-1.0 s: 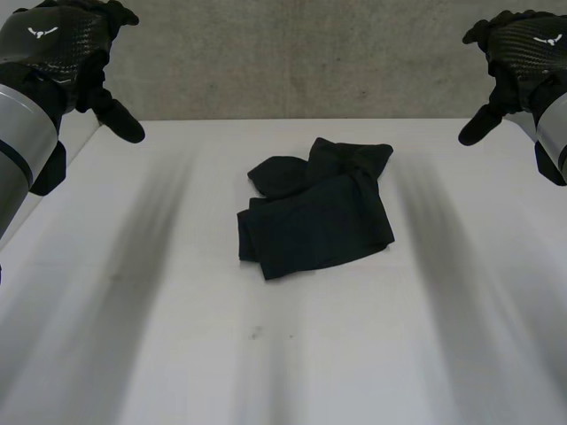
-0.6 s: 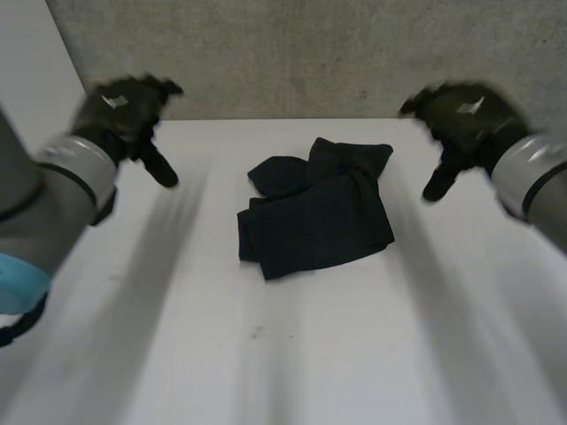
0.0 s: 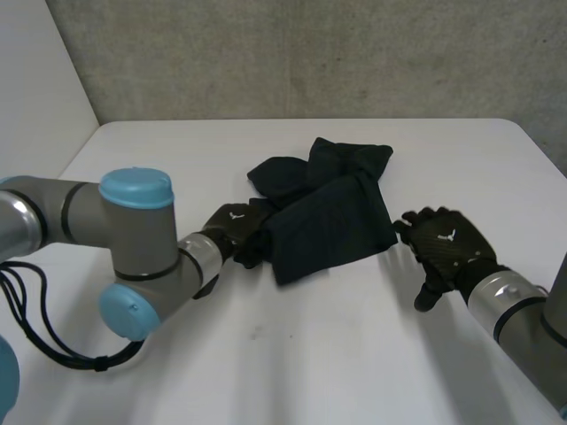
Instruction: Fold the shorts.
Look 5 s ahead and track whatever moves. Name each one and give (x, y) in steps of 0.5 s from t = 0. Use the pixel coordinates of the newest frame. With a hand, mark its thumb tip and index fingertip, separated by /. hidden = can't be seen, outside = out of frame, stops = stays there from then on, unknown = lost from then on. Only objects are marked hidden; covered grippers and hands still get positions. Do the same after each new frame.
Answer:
dark shorts: (320, 209) (353, 228) (353, 236) (351, 230) (360, 206) (313, 191) (181, 200) (113, 211) (233, 270) (243, 271) (245, 271)
left robot hand: (251, 264)/(273, 215) (351, 325)/(383, 252) (242, 279)/(267, 195) (261, 305)/(291, 243) (259, 250)/(284, 201) (172, 148)/(189, 115) (81, 118)/(97, 89) outside (311, 251)/(334, 198) (206, 369)/(233, 290) (177, 375)/(201, 317)
right robot hand: (422, 306)/(396, 226) (465, 263)/(447, 179) (450, 299)/(431, 212) (427, 281)/(415, 220) (452, 189)/(437, 155) (431, 174)/(403, 131) (374, 238)/(329, 170) (398, 263)/(361, 179) (425, 251)/(395, 176) (404, 297)/(367, 238) (397, 300)/(361, 256)

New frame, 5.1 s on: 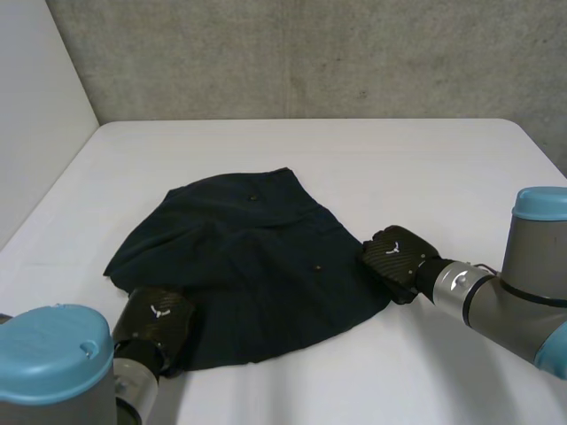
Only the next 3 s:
dark shorts: (245, 271) (246, 267) (233, 174) (227, 113) (254, 179) (281, 246) (292, 273)
left robot hand: (175, 370)/(198, 319) (180, 349)/(203, 310) outside outside outside (194, 169)/(205, 89) (203, 307)/(217, 221)
right robot hand: (396, 298)/(361, 258) (396, 311)/(361, 247) (446, 169)/(414, 125) (479, 66)/(450, 35) (446, 122)/(417, 76) (413, 177)/(384, 118) (408, 288)/(372, 222)

